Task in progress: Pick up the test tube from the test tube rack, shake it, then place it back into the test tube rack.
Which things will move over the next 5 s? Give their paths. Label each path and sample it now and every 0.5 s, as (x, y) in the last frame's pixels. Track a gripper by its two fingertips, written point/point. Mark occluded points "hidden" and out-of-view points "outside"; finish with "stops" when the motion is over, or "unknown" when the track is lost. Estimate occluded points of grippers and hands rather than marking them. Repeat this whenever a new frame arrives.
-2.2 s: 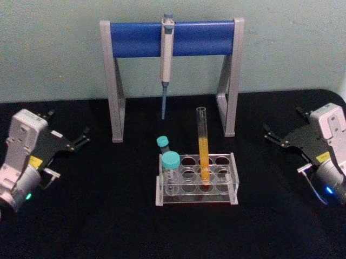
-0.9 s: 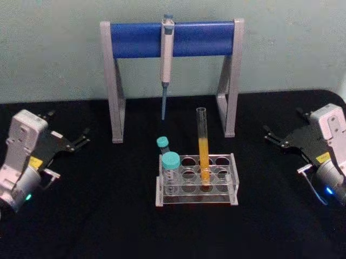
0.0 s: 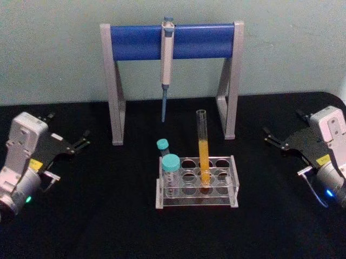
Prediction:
robot's right gripper: (260, 129)/(290, 111) (260, 129)/(290, 111) (257, 132)/(287, 114) (238, 142)/(266, 124) (216, 155)/(240, 136) (196, 158)/(218, 137) (184, 149)/(205, 129) (180, 149)/(202, 130) (181, 149)/(201, 130) (185, 144)/(197, 133) (189, 141)/(194, 137)

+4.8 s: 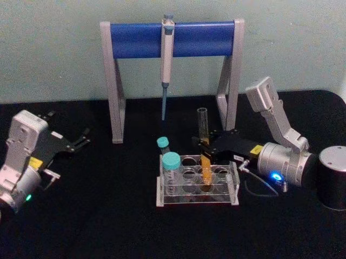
glass test tube with orange liquid: (205, 147) (205, 148) (207, 144) (211, 127) (213, 107) (213, 108) (214, 125) (209, 117) (212, 104) (226, 106) (220, 132)
robot's right gripper: (189, 142)/(194, 136) (189, 141)/(194, 136) (192, 136)/(197, 131) (195, 124)/(201, 119) (195, 98)/(201, 92) (202, 96)/(208, 91) (211, 121)/(216, 115) (187, 112)/(193, 106) (196, 98)/(202, 93) (210, 101)/(216, 96) (202, 126)/(208, 120)

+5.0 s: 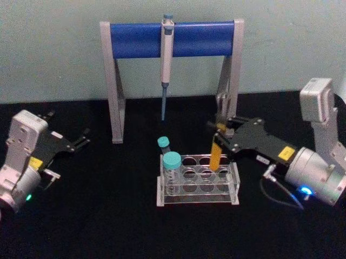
glass test tube with orange liquid: (220, 132) (217, 121) (214, 109) (223, 108) (227, 120) (211, 122) (206, 113) (215, 107) (215, 107) (215, 108) (216, 112)
robot's right gripper: (202, 126)/(208, 120) (180, 117)/(186, 110) (195, 100)/(201, 95) (202, 100)/(209, 95) (217, 114)/(223, 108) (187, 124)/(192, 118) (194, 103)/(201, 98) (198, 103)/(204, 98) stops

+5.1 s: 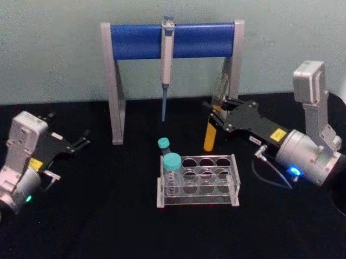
glass test tube with orange liquid: (216, 113) (216, 127) (215, 132) (212, 134) (211, 138) (209, 145) (208, 149) (208, 149) (206, 146) stops
robot's right gripper: (199, 106)/(205, 100) (200, 120)/(206, 114) (198, 124)/(204, 119) (197, 126)/(202, 121) (196, 134)/(202, 129) (194, 141)/(200, 136) (193, 146)/(199, 141) (193, 146)/(199, 141) (187, 150)/(204, 136) (184, 154)/(208, 133) (191, 156)/(215, 135)

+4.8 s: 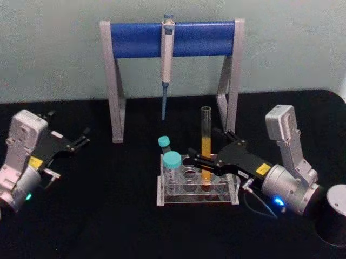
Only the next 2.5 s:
robot's right gripper: (185, 154)/(208, 133) (217, 155)/(244, 135) (245, 158)/(276, 145) (242, 169)/(271, 158) stops

